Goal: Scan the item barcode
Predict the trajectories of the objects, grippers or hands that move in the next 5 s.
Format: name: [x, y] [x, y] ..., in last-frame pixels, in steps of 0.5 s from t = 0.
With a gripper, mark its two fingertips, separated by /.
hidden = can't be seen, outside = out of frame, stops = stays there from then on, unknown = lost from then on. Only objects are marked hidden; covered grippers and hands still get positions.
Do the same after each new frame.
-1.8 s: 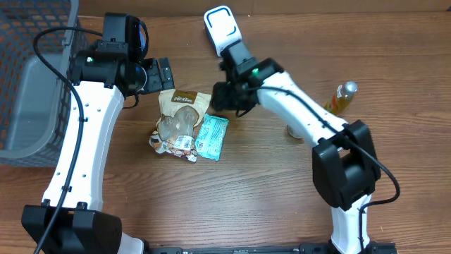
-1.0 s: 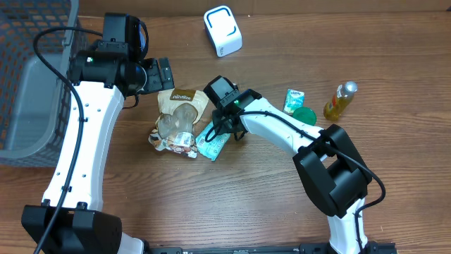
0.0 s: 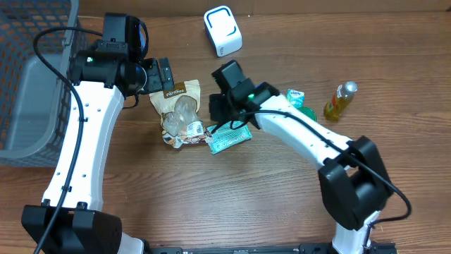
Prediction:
robot's left gripper: [131, 86]/[168, 77] [131, 86]/[168, 77] [131, 86]/[168, 78] [131, 77]/[168, 68] [172, 104]/[173, 104] [208, 125]/[208, 125] [215, 131]/[215, 131] [216, 136]/[216, 136] stops
robot's right gripper: [217, 111]/[217, 111] [200, 129]/[201, 129] [201, 132]/[207, 131] [238, 112]/[248, 112] [240, 115]/[255, 116] [245, 120]/[261, 122] [247, 122]/[262, 123] [242, 128]/[256, 129] [234, 130]/[247, 132] [230, 128]/[241, 130] [231, 130]/[239, 132]

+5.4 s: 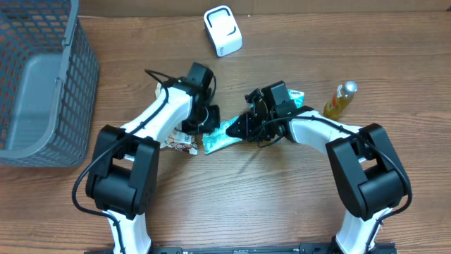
teal wipes packet: [225, 135] [229, 136] [232, 138] [233, 145] [234, 149] stops
robot's left gripper: [213, 129]/[213, 129] [204, 127]/[205, 127] [198, 112]/[198, 112] [138, 95]/[172, 84] stops
robot's right gripper: [230, 133]/[236, 134] [234, 135]/[235, 135] [244, 136]/[245, 136] [247, 141]/[247, 141] [249, 145]/[249, 145] stops

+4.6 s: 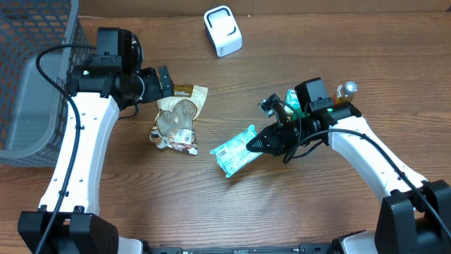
teal wipes packet: [236, 151] [236, 151] [247, 117] [243, 66] [237, 36] [230, 24] [225, 23] [224, 26] [225, 28] [225, 30] [228, 31]
robot's right gripper: [250, 146]/[250, 146] [250, 146]/[250, 146] [258, 114]/[258, 114] [256, 53]/[256, 53] [248, 33]/[248, 33] [239, 20]/[239, 20] [234, 17]/[234, 17] [233, 26]/[233, 26] [238, 26]/[238, 26] [233, 34]/[233, 34] [234, 28]/[234, 28]

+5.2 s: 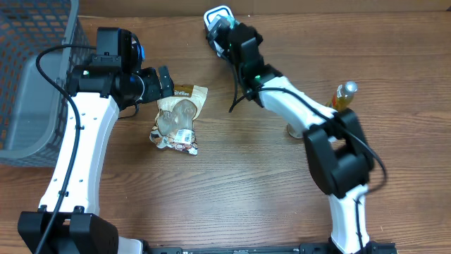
teal wipes packet: [230, 31] [243, 95] [241, 126] [242, 140] [242, 140] [242, 140] [242, 140] [242, 140] [246, 141] [274, 138] [288, 134]
robot's right gripper: [238, 30]/[238, 30] [253, 97]/[253, 97] [253, 121]/[253, 121] [250, 121]/[261, 115] [235, 112]/[238, 112] [214, 121]/[218, 122] [215, 121]/[215, 121] [220, 134]/[220, 134] [234, 140]/[234, 140] [263, 140]/[263, 140] [280, 137]/[280, 137]

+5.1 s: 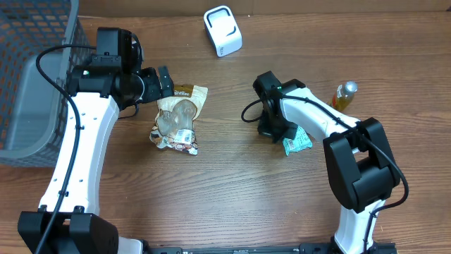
beige and brown snack pouch: [178, 119] [178, 119] [178, 119] [178, 119] [178, 119] [178, 119] [178, 119] [180, 119] [194, 121] [207, 128] [209, 130]
robot's left gripper: [137, 96]/[171, 85] [137, 96]/[171, 85] [137, 83]/[171, 72] [164, 92]/[165, 92] [175, 103]/[175, 103] [192, 103]/[192, 103] [160, 100]/[160, 100] [157, 101]/[157, 101] [178, 108]/[178, 108] [199, 107]/[199, 107] [197, 132]/[197, 132]
robot's right gripper: [275, 136]/[275, 136] [217, 112]/[230, 112] [214, 109]/[231, 109] [216, 105]/[234, 105] [217, 105]/[235, 105] [232, 102]/[253, 106] [231, 101]/[255, 105] [231, 102]/[255, 105] [232, 105]/[256, 108] [231, 114]/[254, 114] [221, 108]/[243, 105]

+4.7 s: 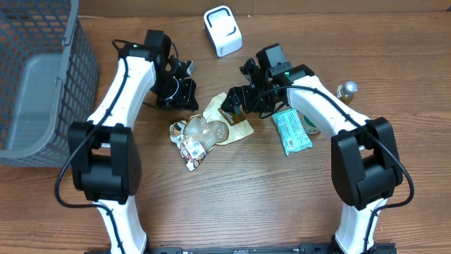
beige and brown snack pouch: [209, 130] [209, 130] [210, 130] [209, 130] [208, 130] [206, 130] [204, 130] [202, 130] [201, 130] [199, 131] [196, 132]
robot's left gripper: [197, 109]/[197, 109] [193, 145]/[193, 145] [184, 149]/[184, 149] [174, 151]/[174, 151] [181, 131]/[181, 131] [170, 130]/[170, 130] [175, 123]/[176, 123] [174, 138]/[174, 138] stops
robot's right gripper: [225, 108]/[247, 107] [217, 111]/[238, 107] [219, 130]/[241, 126] [219, 130]/[241, 126] [218, 130]/[241, 126] [216, 131]/[239, 128] [213, 129]/[235, 127] [213, 119]/[237, 117] [203, 128]/[229, 123] [193, 130]/[215, 130] [193, 132]/[207, 133]

